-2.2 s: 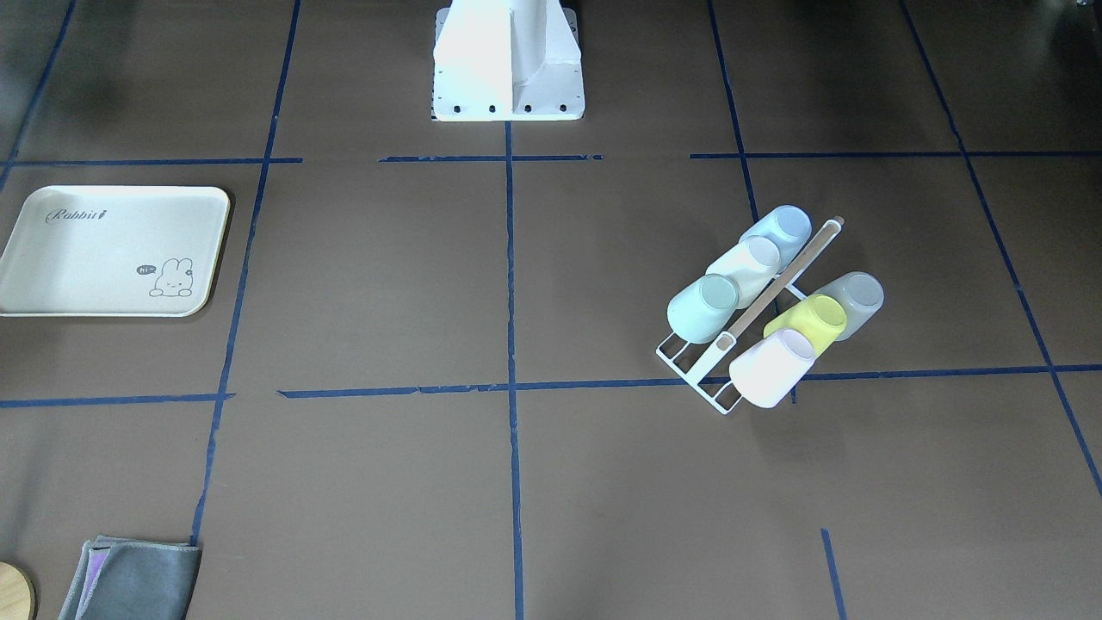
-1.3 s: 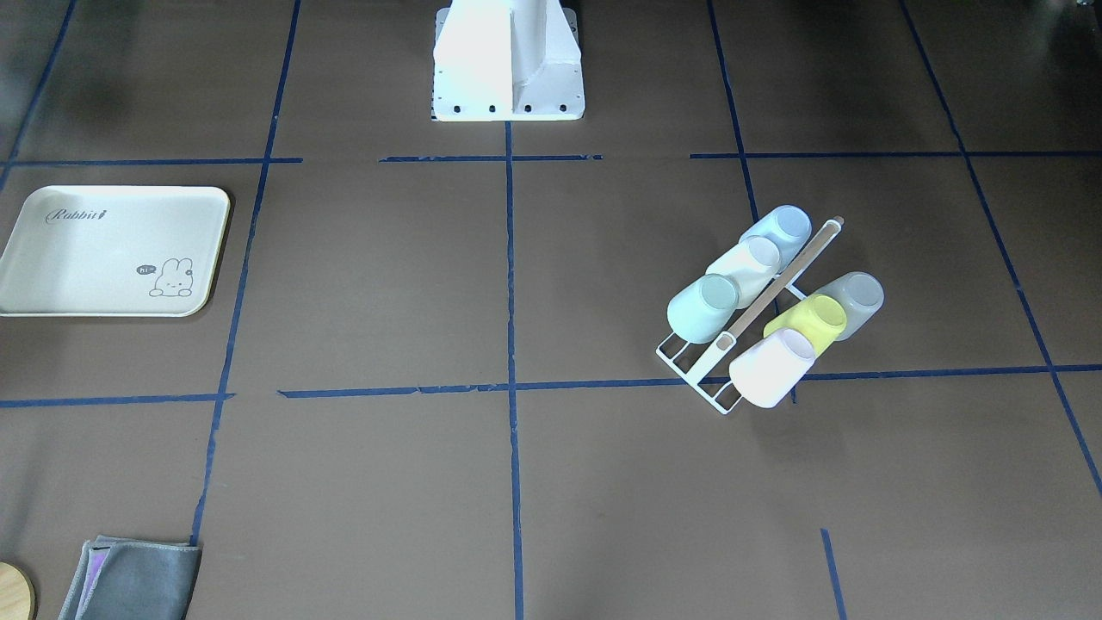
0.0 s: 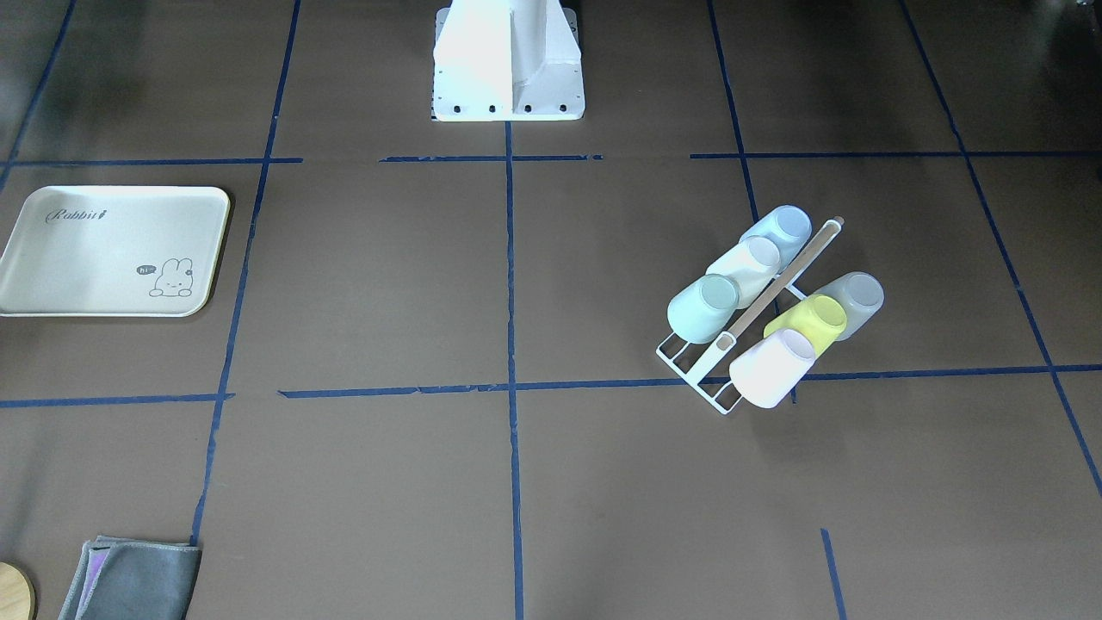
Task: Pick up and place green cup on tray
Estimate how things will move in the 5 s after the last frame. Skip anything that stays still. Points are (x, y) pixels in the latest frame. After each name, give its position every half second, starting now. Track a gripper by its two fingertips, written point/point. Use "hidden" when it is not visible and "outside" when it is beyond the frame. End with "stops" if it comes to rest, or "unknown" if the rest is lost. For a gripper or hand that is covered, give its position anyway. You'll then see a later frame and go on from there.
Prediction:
white rabbit tray: (114, 251) (114, 251) (114, 251) (114, 251) (114, 251) (114, 251) (115, 251) (119, 250) (171, 256) (231, 261) (380, 255)
robot's right gripper: outside outside (8, 229)/outside (17, 232)/outside (21, 241)/outside (20, 245)/outside (17, 246)/outside (5, 247)/outside (19, 247)/(16, 247) (108, 264)/(106, 264) (286, 264)/(284, 264)

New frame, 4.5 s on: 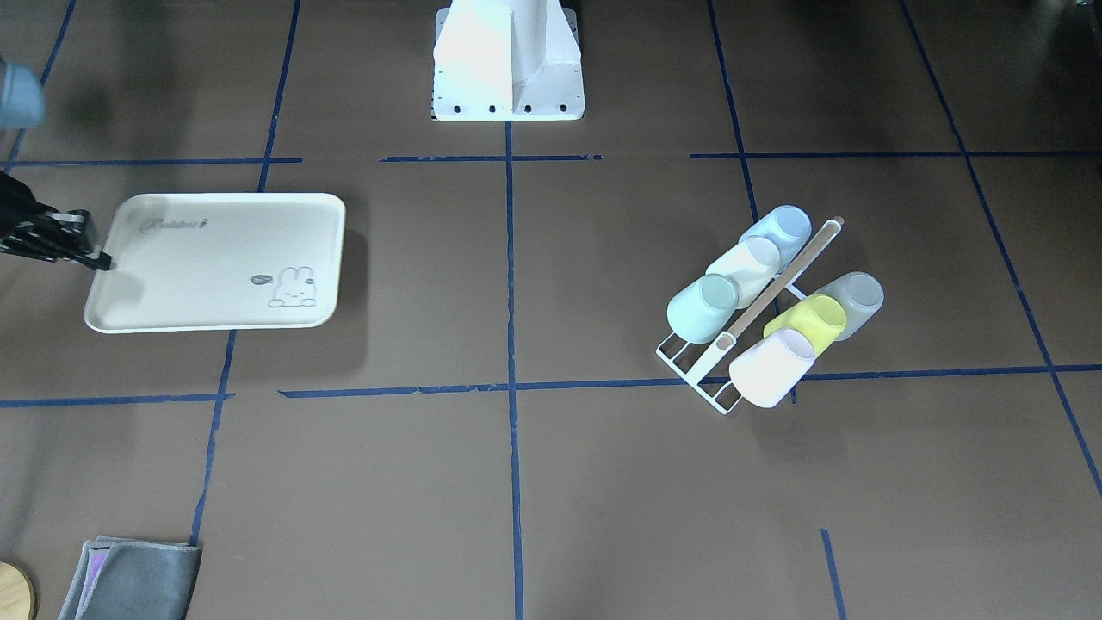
white rabbit tray: (217, 262) (366, 256) (479, 250) (510, 246) stops
robot's left gripper: outside/(1100, 178) outside/(1100, 178) outside/(1099, 182) outside/(1099, 184) outside/(1098, 184) outside/(1060, 193) (1003, 225)/(934, 182) (857, 232)/(789, 186) (737, 235)/(694, 204) (685, 247)/(690, 220) (652, 260)/(690, 234)
robot's right gripper: (94, 262)/(92, 262) (269, 266)/(267, 266) (377, 256)/(374, 256) (408, 252)/(405, 252) (408, 250)/(405, 250) (411, 248)/(379, 249) (378, 250)/(320, 250) (321, 249)/(263, 246) (198, 257)/(135, 255) (32, 261)/outside outside

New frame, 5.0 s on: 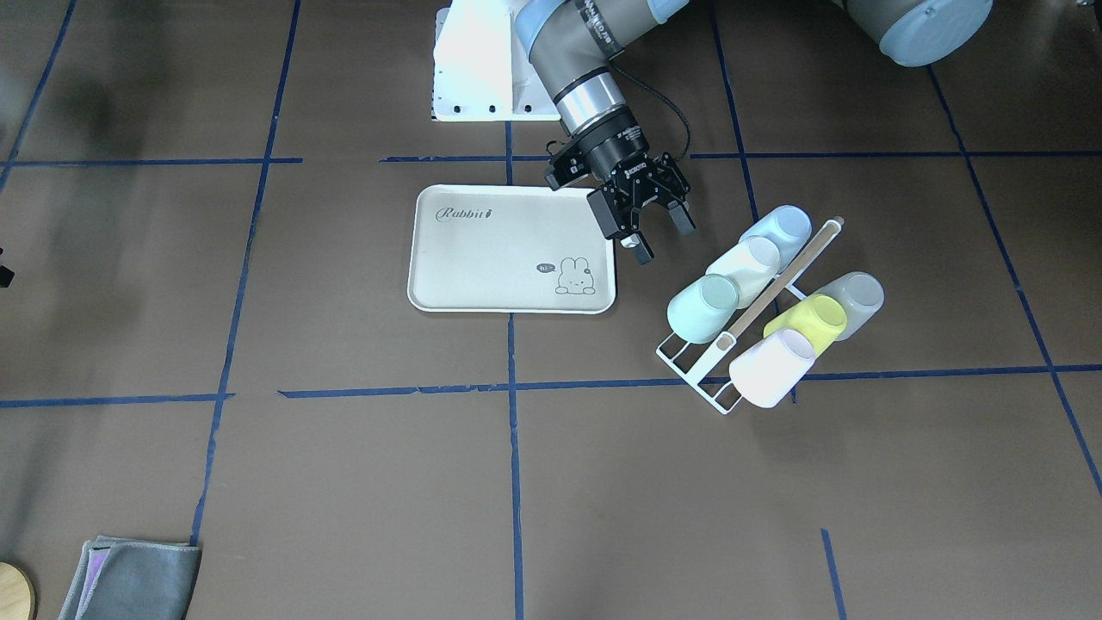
mint green cup: (703, 308) (703, 308) (703, 309) (705, 310) (706, 312) (705, 312) (704, 311) (704, 311) (705, 310) (709, 308) (716, 265)
robot's left gripper: (652, 261)/(690, 235) (654, 291)/(699, 261) (660, 311)/(706, 279) (670, 324)/(716, 290) (680, 336)/(725, 302) (686, 340)/(730, 306) (691, 342)/(734, 307) (694, 342)/(735, 309) (698, 343)/(735, 313) (707, 336)/(737, 312) (717, 296)/(747, 277)
robot's right gripper: outside outside outside outside outside stops

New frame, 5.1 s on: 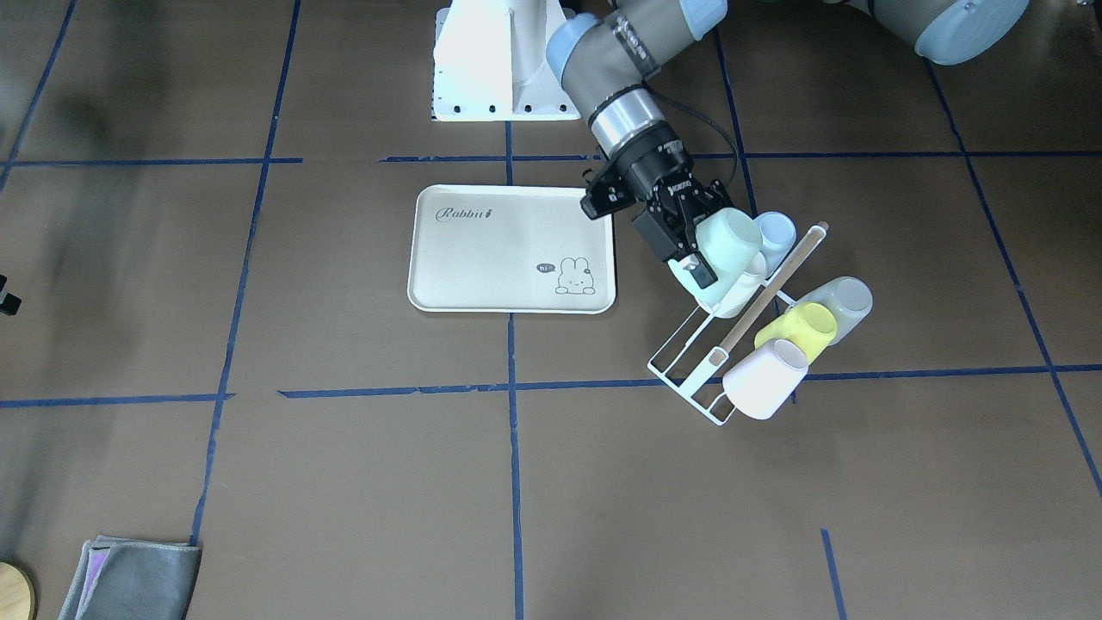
mint green cup: (718, 250) (655, 235) (592, 221) (551, 215) (534, 219) (517, 222) (509, 227) (510, 236) (512, 245) stops
robot's left gripper: (714, 278)/(742, 262) (670, 245)/(667, 243) (596, 242)/(555, 235) (549, 257)/(505, 235) (550, 262)/(509, 240) (529, 253)/(488, 231) (519, 259)/(479, 238) (521, 263)/(481, 241) (525, 262)/(481, 239) (528, 261)/(481, 236) (520, 244)/(471, 218)

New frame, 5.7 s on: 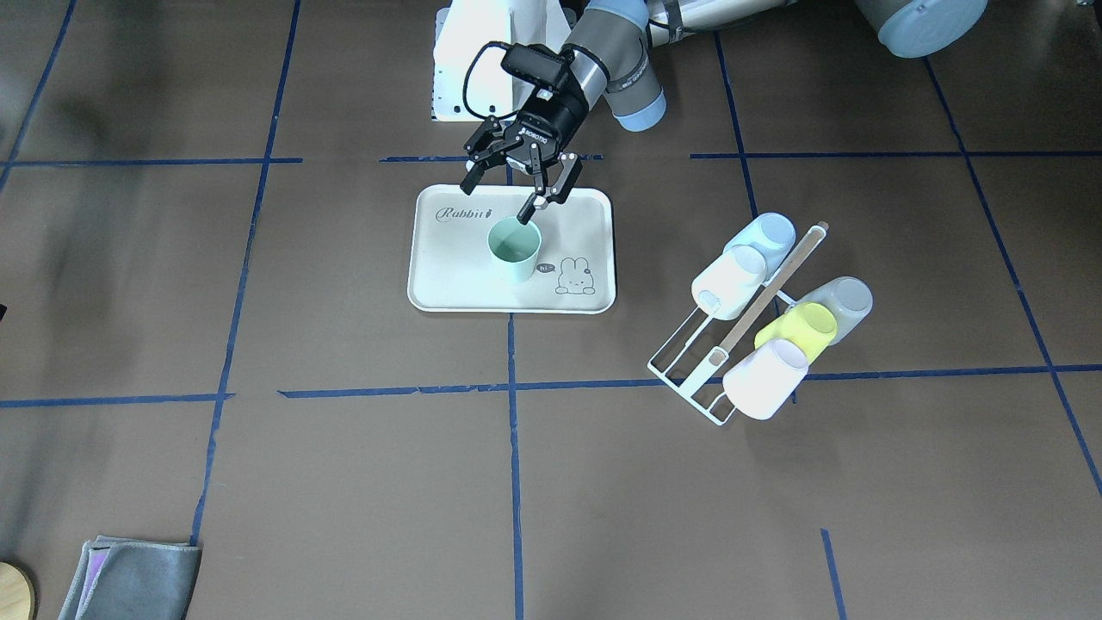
robot's left gripper: (526, 203)/(467, 176) (619, 223)/(543, 205) (758, 305)/(664, 294) (992, 360)/(894, 343) outside/(1055, 308) outside outside outside/(1100, 217) outside outside outside

